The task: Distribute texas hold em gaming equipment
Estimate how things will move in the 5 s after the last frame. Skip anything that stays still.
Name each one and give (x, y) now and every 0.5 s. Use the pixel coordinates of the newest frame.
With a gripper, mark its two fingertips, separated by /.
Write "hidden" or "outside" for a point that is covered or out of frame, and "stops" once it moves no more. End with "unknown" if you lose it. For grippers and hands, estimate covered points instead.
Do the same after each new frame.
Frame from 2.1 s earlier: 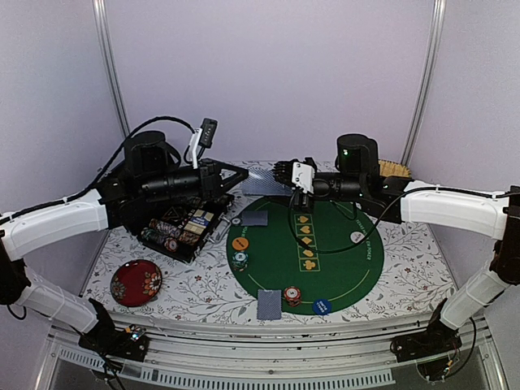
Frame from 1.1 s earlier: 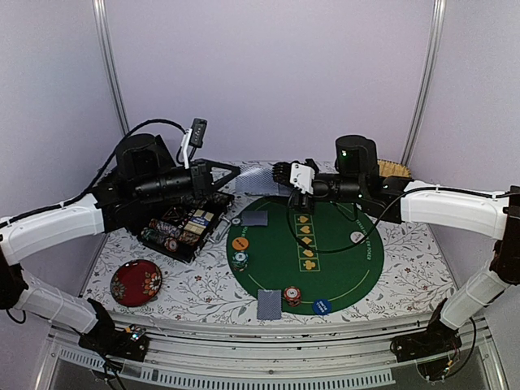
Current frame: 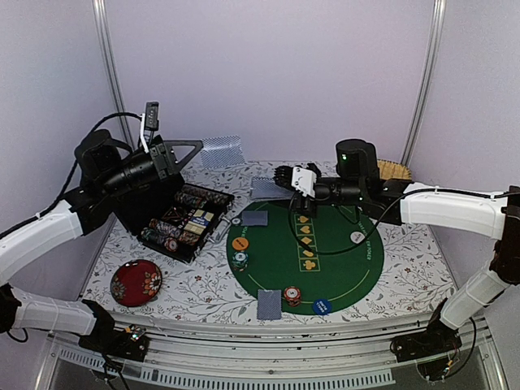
blue-backed card deck: (271, 189) (276, 192) (281, 196) (283, 197) (283, 198) (282, 198) (280, 197) (277, 198) (275, 202) stops
blue-backed playing card: (222, 152) (221, 164) (255, 200) (258, 213) stops
blue-backed playing card: (271, 188) (276, 190) (281, 194) (283, 195) (283, 196) (282, 196) (280, 196) (277, 196) (274, 199) stops
robot's left gripper: (201, 144)/(201, 144) (203, 157)/(203, 157) (242, 189)/(242, 189) (247, 204)/(247, 204) (234, 195)/(245, 193) (238, 163)/(249, 167) (255, 190)/(262, 192) (264, 198)/(267, 198) stops
robot's right gripper: (270, 202)/(272, 182) (275, 205)/(277, 185) (280, 210)/(283, 190) (281, 209)/(284, 189) (282, 210)/(285, 190) (282, 211)/(285, 191) (279, 210)/(282, 190) (276, 210)/(278, 190) (275, 212)/(278, 190) (275, 225)/(279, 185) (275, 216)/(278, 191)

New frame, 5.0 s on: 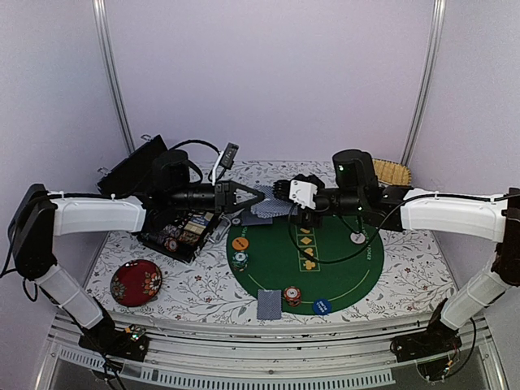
blue-backed card deck: (271, 203) (270, 201) (269, 201) (269, 201) (269, 201) (271, 199) (275, 196) (279, 193) (290, 193) (303, 194) (304, 196)
blue-backed playing card: (271, 201) (270, 199) (268, 199) (268, 196) (267, 195) (262, 191) (255, 186) (247, 181) (247, 229) (249, 293) (257, 305)
red face card: hidden hidden hidden hidden hidden hidden hidden (279, 191) (290, 192) (303, 193) (304, 194)
robot's left gripper: (263, 197)/(263, 197) (262, 196)/(263, 197) (260, 195)/(264, 197) (254, 188)/(260, 191) (246, 179)/(250, 181) (250, 190)/(253, 192) (253, 193)/(253, 193) (236, 176)/(236, 176) (221, 211)/(221, 211) (242, 281)/(242, 281) (253, 292)/(253, 292)
robot's right gripper: (275, 217)/(278, 190) (274, 214)/(276, 192) (273, 213)/(276, 192) (273, 212)/(276, 192) (274, 212)/(277, 192) (274, 212)/(277, 192) (274, 212)/(277, 191) (278, 208)/(282, 188) (300, 206)/(305, 188) (306, 209)/(311, 191) (307, 210)/(312, 192)

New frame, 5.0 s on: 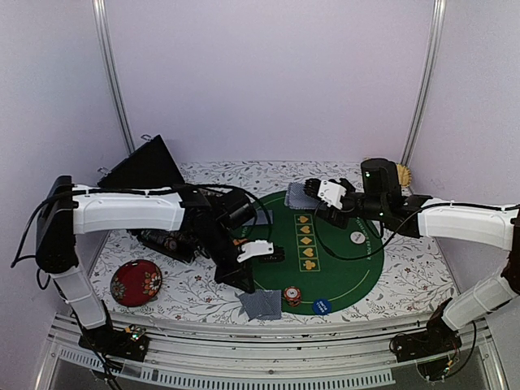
blue-backed card deck: (304, 196) (305, 196) (305, 196) (305, 196) (304, 196) (304, 196) (292, 201) (274, 208) (269, 209) stops
red face card: (304, 194) (305, 194) (305, 194) (305, 194) (304, 194) (304, 194) (292, 199) (274, 207) (269, 208) (268, 207) (266, 204)
robot's left gripper: (253, 292)/(253, 292) (256, 295)/(256, 295) (262, 290)/(262, 290) (265, 285)/(265, 285) (266, 274)/(267, 283) (258, 254)/(258, 275) (235, 180)/(251, 187) (242, 197)/(258, 200) (247, 199)/(261, 204) (244, 198)/(260, 202) (237, 190)/(253, 193)
robot's right gripper: (307, 210)/(312, 192) (307, 210)/(312, 192) (307, 210)/(313, 191) (307, 210)/(313, 191) (307, 210)/(313, 191) (307, 210)/(313, 191) (292, 219)/(296, 200) (277, 222)/(280, 203) (273, 222)/(275, 202) stops

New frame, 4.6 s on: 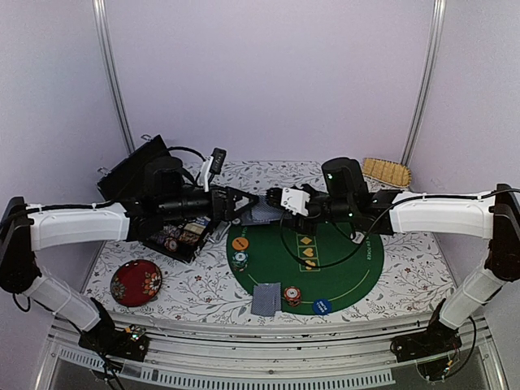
blue-backed card deck: (267, 209) (266, 206) (264, 203) (262, 205) (261, 205) (261, 206) (261, 206) (262, 206) (270, 204) (295, 193) (319, 182)
red face card: (267, 207) (265, 204) (263, 200) (260, 202) (258, 203) (257, 203) (256, 203) (255, 201) (253, 187) hidden hidden
black clubs playing card: hidden hidden hidden hidden hidden hidden hidden hidden (272, 202) (295, 192) (319, 180)
robot's left gripper: (243, 196)/(258, 200) (235, 187)/(251, 191) (236, 193)/(252, 197) (244, 196)/(256, 199) (237, 191)/(250, 195) (233, 185)/(246, 190) (235, 193)/(242, 195) (242, 198)/(242, 198) (235, 182)/(235, 182) (234, 157)/(234, 157) (279, 199)/(279, 199)
robot's right gripper: (271, 223)/(273, 204) (269, 219)/(272, 200) (265, 216)/(269, 196) (265, 218)/(268, 199) (265, 217)/(269, 198) (265, 217)/(268, 198) (265, 217)/(268, 198) (266, 217)/(269, 198) (275, 215)/(279, 196) (311, 198)/(318, 183) (325, 194)/(333, 179)

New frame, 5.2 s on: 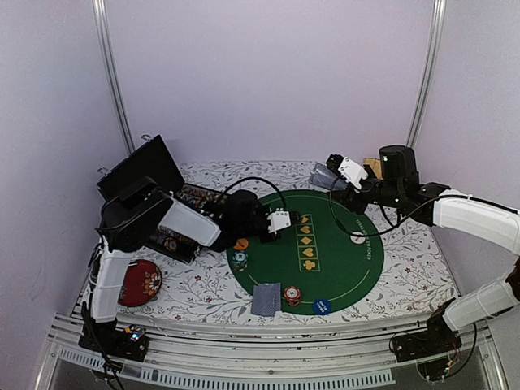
blue-backed card deck: (327, 178) (328, 178) (331, 177) (336, 176) (337, 179) (338, 178) (339, 177) (339, 176) (339, 176) (330, 183) (306, 195)
red face card: hidden (301, 237) (302, 237) (302, 236) (302, 235) (303, 232) (302, 226) (301, 219) stops
black clubs playing card: (327, 176) (328, 176) (331, 175) (336, 175) (337, 178) (338, 177) (339, 175) (339, 174) (339, 174) (330, 181) (306, 194)
robot's left gripper: (291, 220)/(291, 220) (296, 243)/(296, 244) (293, 230)/(293, 249) (292, 222)/(308, 244) (293, 232)/(307, 248) (297, 230)/(305, 245) (292, 219)/(299, 234) (290, 209)/(298, 225) (289, 205)/(298, 222) (276, 191)/(290, 210) (270, 180)/(283, 187)
robot's right gripper: (328, 193)/(337, 178) (329, 193)/(337, 178) (329, 192)/(338, 177) (336, 191)/(345, 177) (337, 195)/(346, 181) (338, 194)/(347, 179) (338, 193)/(347, 178) (339, 191)/(348, 177) (339, 192)/(347, 178) (337, 195)/(346, 180) (308, 211)/(314, 195)

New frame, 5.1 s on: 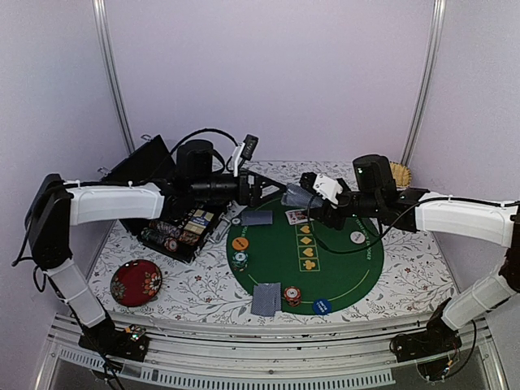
blue-backed card deck: (301, 197) (293, 198) (292, 198) (295, 196) (310, 183) (322, 172) (326, 172) (328, 171) (330, 171) (333, 171) (335, 170)
black clubs playing card: (301, 196) (291, 195) (288, 195) (281, 191) (257, 182) (273, 225) (297, 237) (308, 245) (307, 246) (308, 243) (309, 237)
robot's left gripper: (271, 182)/(285, 189) (275, 190)/(285, 194) (272, 188)/(280, 193) (270, 188)/(270, 188) (239, 178)/(239, 178) (275, 221)/(275, 221) (301, 240)/(301, 240) (301, 243)/(298, 256) (303, 219)/(306, 250) (297, 234)/(307, 257) (301, 226)/(308, 244)
robot's right gripper: (302, 213)/(308, 197) (293, 214)/(298, 197) (294, 213)/(299, 197) (295, 212)/(300, 196) (312, 197)/(319, 182) (324, 188)/(332, 173) (328, 187)/(336, 172) (329, 188)/(337, 173) (329, 188)/(337, 173) (334, 187)/(342, 173) (334, 186)/(343, 172)

